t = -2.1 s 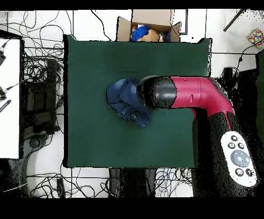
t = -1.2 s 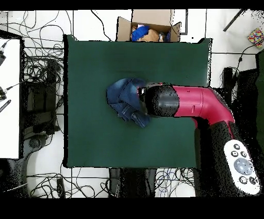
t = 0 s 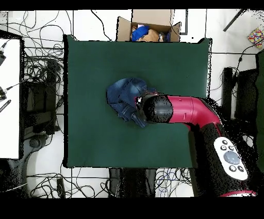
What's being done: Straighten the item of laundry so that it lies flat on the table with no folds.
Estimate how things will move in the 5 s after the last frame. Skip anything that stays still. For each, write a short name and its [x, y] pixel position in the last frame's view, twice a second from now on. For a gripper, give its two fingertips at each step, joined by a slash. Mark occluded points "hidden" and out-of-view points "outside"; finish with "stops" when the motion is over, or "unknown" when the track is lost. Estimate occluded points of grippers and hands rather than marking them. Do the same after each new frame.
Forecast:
gripper: [141, 98]/[149, 96] [136, 99]/[143, 97] [134, 99]/[141, 97] [135, 89]/[142, 87] [136, 83]/[143, 81] [137, 83]/[145, 81] [144, 84]/[153, 82] [154, 87]/[164, 85] [153, 97]/[162, 95] [146, 102]/[155, 101] [142, 106]/[150, 105]

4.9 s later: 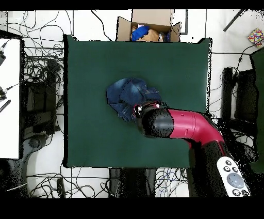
gripper: [142, 106]/[150, 104] [141, 109]/[149, 107] [137, 110]/[145, 108] [132, 109]/[140, 107] [134, 108]/[141, 107] [135, 108]/[142, 106] [135, 106]/[143, 105] [133, 105]/[140, 103] [134, 98]/[141, 96] [143, 87]/[151, 86] [154, 72]/[162, 70]

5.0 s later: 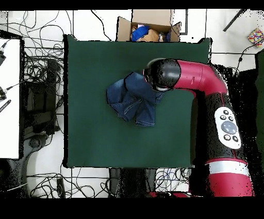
gripper: [152, 74]/[161, 72] [157, 67]/[166, 65] [159, 64]/[168, 62] [155, 70]/[165, 68] [150, 79]/[158, 77] [144, 84]/[152, 82] [141, 87]/[149, 85] [140, 87]/[148, 86] [142, 87]/[149, 85] [146, 85]/[148, 85] [148, 85]/[148, 85]

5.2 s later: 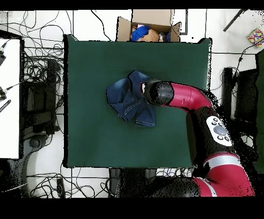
gripper: [148, 85]/[148, 85] [153, 85]/[153, 85] [155, 85]/[155, 85] [170, 71]/[170, 71] [175, 51]/[175, 51] [176, 50]/[176, 50] [179, 59]/[179, 59] [174, 63]/[174, 63] [163, 72]/[163, 72] [155, 76]/[163, 76] [155, 74]/[162, 73]

